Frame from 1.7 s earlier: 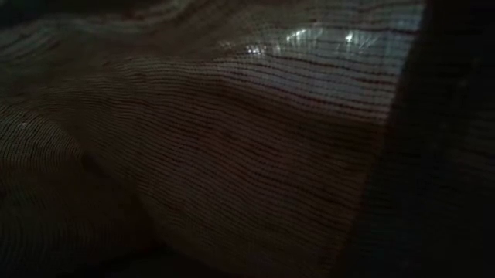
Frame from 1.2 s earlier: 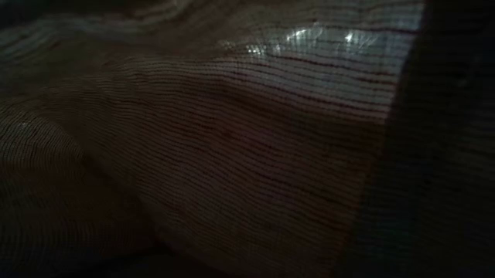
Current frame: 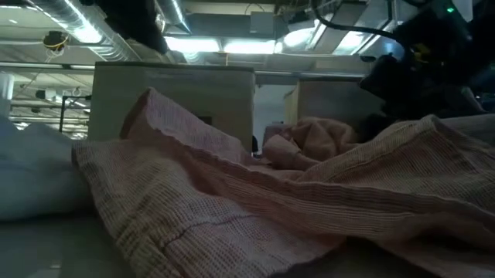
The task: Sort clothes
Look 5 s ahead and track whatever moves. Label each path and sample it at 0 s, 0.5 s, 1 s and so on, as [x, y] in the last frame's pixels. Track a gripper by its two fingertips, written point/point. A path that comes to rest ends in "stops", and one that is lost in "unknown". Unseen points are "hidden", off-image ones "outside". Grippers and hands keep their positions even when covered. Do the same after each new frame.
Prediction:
long white sock: [40, 174] [40, 174] [40, 174] [40, 176] [67, 140] [94, 103] [119, 83] [168, 52] [158, 35] [162, 43] [174, 55]
left gripper: [162, 54]/[168, 49] [82, 97]/[88, 93] [60, 142]/[70, 137] [45, 158]/[57, 154] outside outside outside outside outside outside outside

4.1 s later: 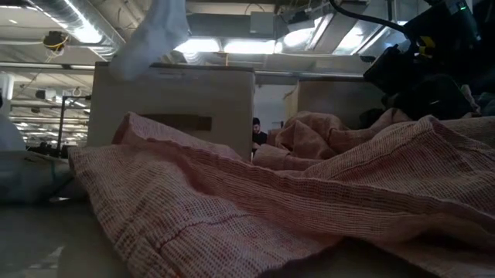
long white sock: [153, 32] [165, 45] [176, 58] [186, 68] hidden hidden hidden hidden hidden hidden hidden
left gripper: outside outside outside [187, 41]/[193, 38] [191, 29]/[197, 26] [196, 16]/[202, 13] [176, 22]/[182, 19] [139, 39]/[147, 36] [104, 66]/[114, 62] [72, 127]/[91, 119] [39, 188]/[68, 175]

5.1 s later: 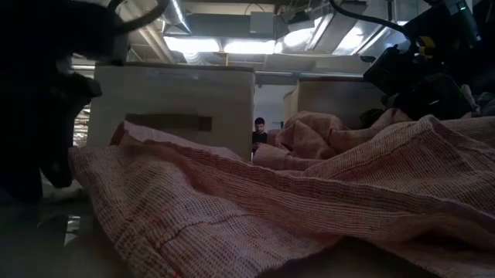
white patterned sock: [53, 182] [71, 162] [89, 142] [107, 122] [132, 100] [158, 78] [183, 56] [172, 68] hidden hidden hidden
left gripper: [32, 201]/[63, 187] [62, 172]/[85, 161] [91, 144]/[106, 136] [121, 115]/[128, 110] [140, 91]/[147, 86] [160, 66]/[166, 63] [179, 42]/[185, 39] [177, 48]/[185, 47] [168, 41]/[179, 40] [144, 33]/[152, 30] [108, 45]/[115, 42]

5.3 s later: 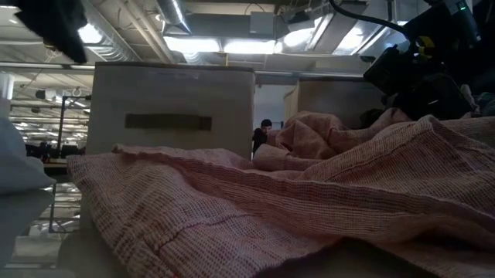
white sock with dark patch: [12, 161] [13, 162] [14, 164] [16, 165] [53, 132] [156, 67] [187, 42] [193, 35] hidden hidden hidden
left gripper: [80, 64]/[87, 61] [50, 101]/[57, 98] [20, 138]/[28, 135] [5, 161]/[13, 158] [74, 96]/[81, 92] outside outside outside [178, 23]/[189, 22] [177, 18]/[184, 14] [176, 13]/[179, 7]

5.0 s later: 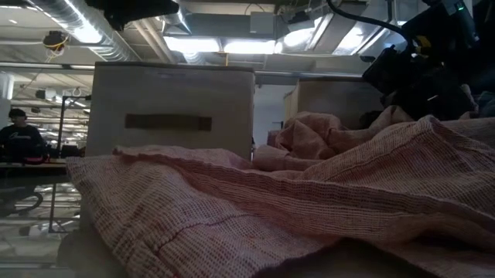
pink checked shirt: [290, 200] [292, 194] [292, 195] [292, 197] [294, 197] [304, 189] [319, 171] [336, 125] [354, 80] [381, 46] [368, 46]
teal sock: hidden hidden hidden hidden hidden hidden hidden hidden [339, 168] [321, 173] [313, 176]
left gripper: [176, 13]/[179, 7] [171, 31]/[170, 13] [171, 34]/[170, 18] [171, 36]/[170, 20] [171, 36]/[170, 21] [171, 37]/[170, 22] [170, 38]/[170, 23] [170, 38]/[170, 24] [170, 38]/[170, 24] [170, 38]/[171, 25] [171, 45]/[172, 32]
right gripper: [364, 144]/[379, 150] [328, 107]/[340, 109] [314, 119]/[331, 114] [303, 152]/[326, 153] [302, 173]/[317, 178] [310, 146]/[319, 149] [319, 108]/[328, 110] outside outside outside [325, 12]/[333, 13]

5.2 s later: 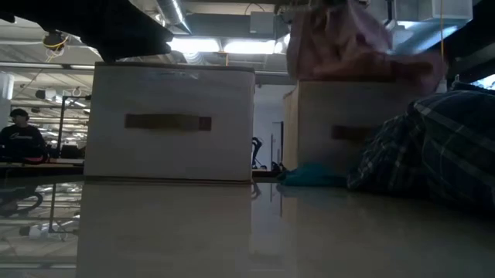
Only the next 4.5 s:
pink checked shirt: [356, 53] [362, 86] hidden hidden hidden hidden hidden hidden hidden hidden
teal sock: [313, 176] [313, 176] [313, 176] [313, 176] [313, 176] [313, 176] [313, 176] [313, 176] [311, 176] [317, 163]
right gripper: [325, 12]/[333, 13] [330, 82]/[339, 84] [329, 101]/[343, 102] [311, 66]/[323, 66] [293, 30]/[304, 29] [305, 60]/[313, 62] [329, 126]/[342, 132] [324, 170]/[345, 176] [323, 173]/[335, 177] [318, 148]/[325, 151]

